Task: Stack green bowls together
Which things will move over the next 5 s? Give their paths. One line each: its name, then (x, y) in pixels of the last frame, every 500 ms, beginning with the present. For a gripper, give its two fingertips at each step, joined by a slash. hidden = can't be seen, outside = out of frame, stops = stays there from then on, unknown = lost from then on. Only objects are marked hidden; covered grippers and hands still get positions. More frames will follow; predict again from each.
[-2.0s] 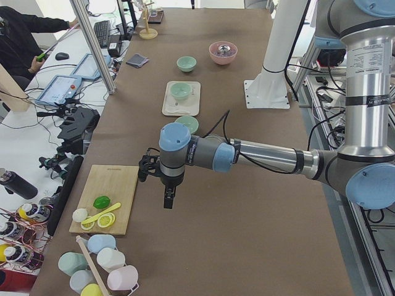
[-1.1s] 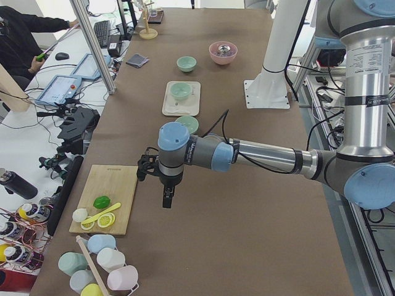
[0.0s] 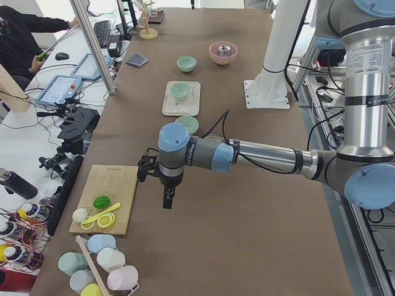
robot's left gripper: (168, 206)/(172, 185) (168, 205)/(171, 184) (167, 206)/(171, 184) (167, 206)/(171, 185) (165, 204)/(169, 183) (165, 205)/(169, 184) (165, 206)/(169, 184) (164, 204)/(168, 183) (163, 176)/(167, 157) (168, 146)/(170, 130) (174, 137)/(175, 123)

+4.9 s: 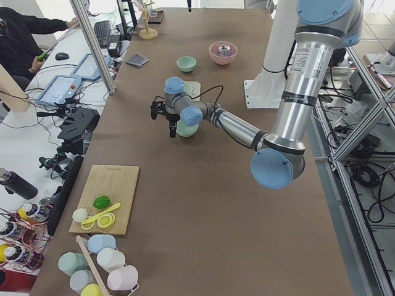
green bowl: (186, 125) (186, 126) (185, 127) (181, 118) (177, 110) (174, 104) (171, 99) (170, 95) (169, 95) (169, 95) (172, 90)
green bowl: (186, 64) (186, 64) (186, 64) (186, 64) (186, 64) (186, 64) (186, 64) (186, 63) (185, 63) (185, 62) (181, 58)
robot's left gripper: (173, 137)/(174, 123) (179, 137)/(180, 124) (183, 139)/(184, 127) (184, 135)/(184, 133) (181, 127)/(181, 126) (175, 108)/(175, 107) (173, 103)/(173, 103) (173, 104)/(173, 103) (173, 104)/(173, 103) (173, 104)/(173, 103) (174, 99)/(174, 99)
robot's right gripper: (191, 11)/(190, 6) (190, 13)/(190, 7) (190, 14)/(189, 8) (189, 15)/(189, 10) (187, 19)/(187, 13) (182, 32)/(182, 26) (186, 51)/(184, 45) (188, 60)/(187, 53) (189, 62)/(188, 58) (187, 59)/(187, 59) (182, 54)/(182, 54)

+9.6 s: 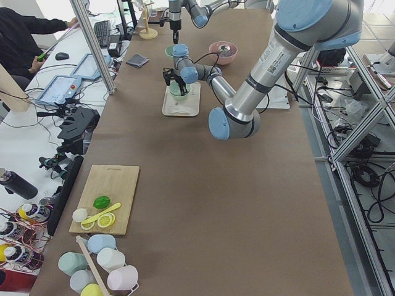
green bowl: (175, 53) (175, 53) (175, 53) (176, 55) (178, 60) (180, 65) (181, 68) hidden hidden hidden hidden
robot's left gripper: (183, 95)/(183, 95) (183, 96)/(183, 95) (183, 97)/(182, 96) (182, 97)/(180, 89) (178, 96)/(174, 84) (175, 103)/(173, 90) (174, 109)/(173, 96) stops
robot's right gripper: (177, 48)/(177, 48) (177, 48)/(177, 48) (177, 48)/(177, 48) (177, 48)/(177, 48) (177, 49)/(177, 49) (180, 56)/(180, 56) (182, 69)/(182, 69) (183, 75)/(183, 74) (183, 76)/(183, 76) stops

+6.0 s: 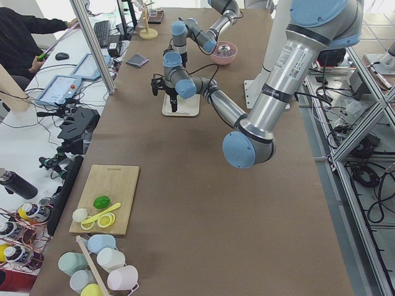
robot's left gripper: (174, 112)/(173, 99) (174, 112)/(173, 99) (174, 112)/(172, 99) (168, 111)/(166, 98) (159, 129)/(160, 115) (150, 175)/(153, 157) (151, 206)/(154, 185) (155, 204)/(157, 183) (158, 204)/(159, 183) stops
robot's right gripper: (183, 80)/(183, 80) (182, 81)/(182, 81) (181, 82)/(182, 79) (174, 72)/(178, 66) (177, 49)/(179, 42) (182, 25)/(182, 18) (187, 12)/(186, 6) (188, 12)/(188, 7) (187, 7)/(188, 2) stops

